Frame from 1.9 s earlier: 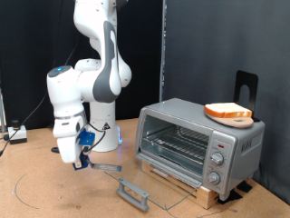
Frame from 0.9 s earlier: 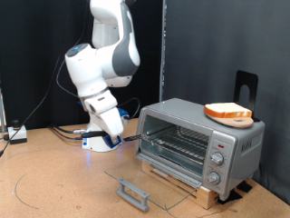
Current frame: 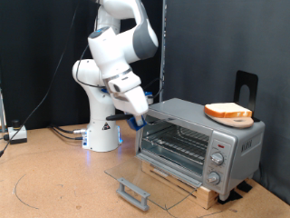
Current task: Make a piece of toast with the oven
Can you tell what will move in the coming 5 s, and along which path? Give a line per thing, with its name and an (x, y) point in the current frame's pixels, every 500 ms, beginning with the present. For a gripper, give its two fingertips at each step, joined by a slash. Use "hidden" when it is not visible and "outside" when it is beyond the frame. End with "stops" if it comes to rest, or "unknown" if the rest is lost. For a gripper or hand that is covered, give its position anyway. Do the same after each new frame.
spatula with blue grip block: (140, 122) (149, 114) (159, 104) (161, 96) (161, 100) (162, 104) (172, 105) (177, 103) (178, 100) (179, 98) (183, 98)
gripper: (139, 124)/(134, 122) (149, 116)/(144, 115) (157, 108)/(155, 106) (158, 97)/(157, 95) (156, 100)/(154, 98) (159, 107)/(157, 103) (173, 110)/(170, 106) (176, 103)/(173, 101) (176, 102)/(173, 100) (176, 99)/(174, 97) (184, 101)/(181, 98)

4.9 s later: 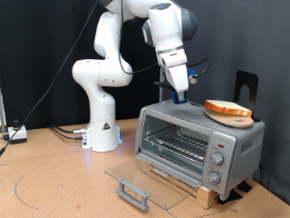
spatula with blue grip block: (183, 98) (185, 97) (186, 97) (188, 97) (173, 94) (158, 91) (133, 90) (116, 89) (112, 100) (111, 118) (112, 129)
slice of bread: (227, 108) (227, 103) (226, 98) (225, 93) (210, 90) (194, 87) (170, 87) (154, 87) (149, 98) (146, 116) (146, 128)
gripper: (181, 100)/(179, 97) (189, 108)/(186, 105) (192, 112)/(190, 109) (186, 100)/(185, 97) (179, 98)/(178, 95) (156, 94)/(155, 91) (130, 93)/(131, 90) (107, 92)/(109, 89) (116, 97)/(115, 96) (113, 118)/(108, 117) (112, 128)/(106, 126)

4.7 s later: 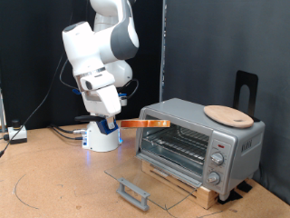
spatula with blue grip block: (111, 125) (113, 132) (115, 140) (118, 147) (133, 142) (146, 138) (144, 138) (139, 137) (135, 136) (145, 133) (154, 134)
slice of bread: (145, 124) (146, 131) (147, 138) (147, 145) (159, 142) (168, 140) (167, 140) (165, 139) (163, 139) (169, 136) (176, 136)
gripper: (110, 128)/(105, 126) (109, 132)/(103, 130) (106, 149)/(100, 145) (118, 151)/(111, 148) (139, 142)/(131, 139) (147, 142)/(139, 139) (146, 141)/(137, 139) (137, 141)/(129, 138) (134, 141)/(126, 138) (146, 137)/(138, 134) (157, 137)/(149, 134)

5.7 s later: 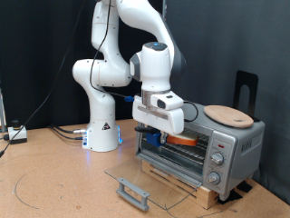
spatula with blue grip block: (159, 137) (142, 144) (135, 147) (135, 146) (142, 142) (137, 139) (123, 139) (114, 135) (121, 119) (127, 102) (142, 94)
gripper: (160, 141)/(152, 138) (144, 149)/(135, 145) (133, 152)/(125, 149) (137, 150)/(128, 147) (143, 146)/(134, 143) (146, 141)/(138, 138) (126, 142)/(119, 139) (116, 141)/(110, 139) (125, 119)/(120, 120) (129, 100)/(123, 102) (143, 98)/(138, 97)

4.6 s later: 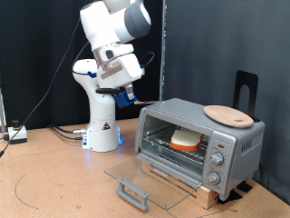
spatula with blue grip block: (129, 99) (146, 93) (153, 91) (163, 90) (170, 91) (174, 95) (174, 99) stops
gripper: (129, 100)/(123, 102) (146, 96)/(141, 95) (152, 94)/(148, 91) (161, 92)/(157, 88) (171, 93)/(167, 90) (172, 98)/(168, 95) (175, 100)/(171, 96) (179, 99)/(171, 92) (178, 82)/(170, 78) (164, 81)/(160, 79) (136, 89)/(137, 84)

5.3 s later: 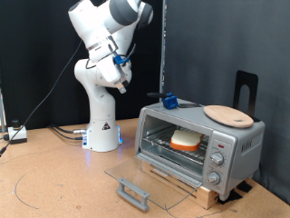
gripper: (124, 92)/(127, 86) (117, 98)/(129, 87) (112, 102)/(129, 86) (98, 116)/(117, 100) (81, 135)/(103, 119) (83, 133)/(103, 116) (85, 133)/(103, 114) (94, 141)/(108, 119) (95, 149)/(107, 126) (96, 170)/(109, 149) (105, 177)/(116, 156)

